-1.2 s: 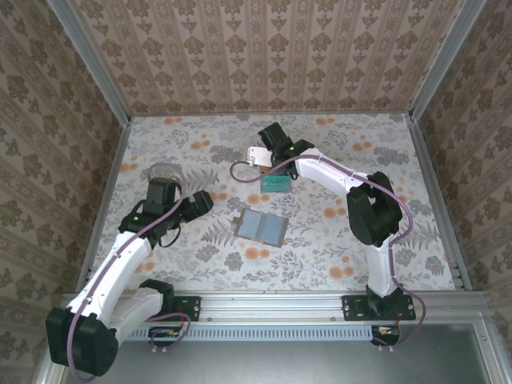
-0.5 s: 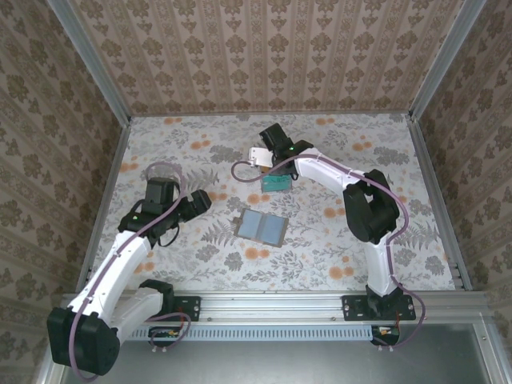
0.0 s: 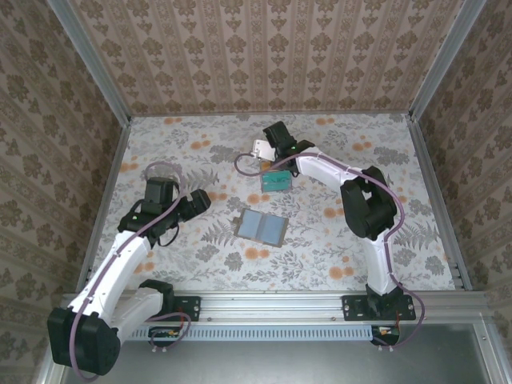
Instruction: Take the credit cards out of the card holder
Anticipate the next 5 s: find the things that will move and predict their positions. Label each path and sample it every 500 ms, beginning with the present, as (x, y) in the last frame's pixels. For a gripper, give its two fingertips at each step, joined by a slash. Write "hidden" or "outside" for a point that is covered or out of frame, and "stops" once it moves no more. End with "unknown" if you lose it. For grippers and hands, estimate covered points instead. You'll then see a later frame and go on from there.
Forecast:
robot's left gripper: (180, 213)/(204, 200) (187, 213)/(210, 200) (220, 215)/(236, 209) (240, 224)/(252, 222) (240, 230)/(251, 228) (236, 229)/(248, 228) (249, 230)/(259, 229) (246, 224)/(258, 224) (186, 186)/(213, 178) (142, 190)/(171, 182) (139, 192)/(166, 186)
robot's right gripper: (280, 156)/(281, 148) (284, 146)/(291, 138) (287, 204)/(292, 202) (283, 232)/(283, 232) (281, 233)/(282, 233) (280, 232)/(281, 232) (280, 231)/(280, 231) (279, 231)/(280, 231) (292, 198)/(305, 199) (337, 183)/(368, 186) (362, 179)/(390, 186)

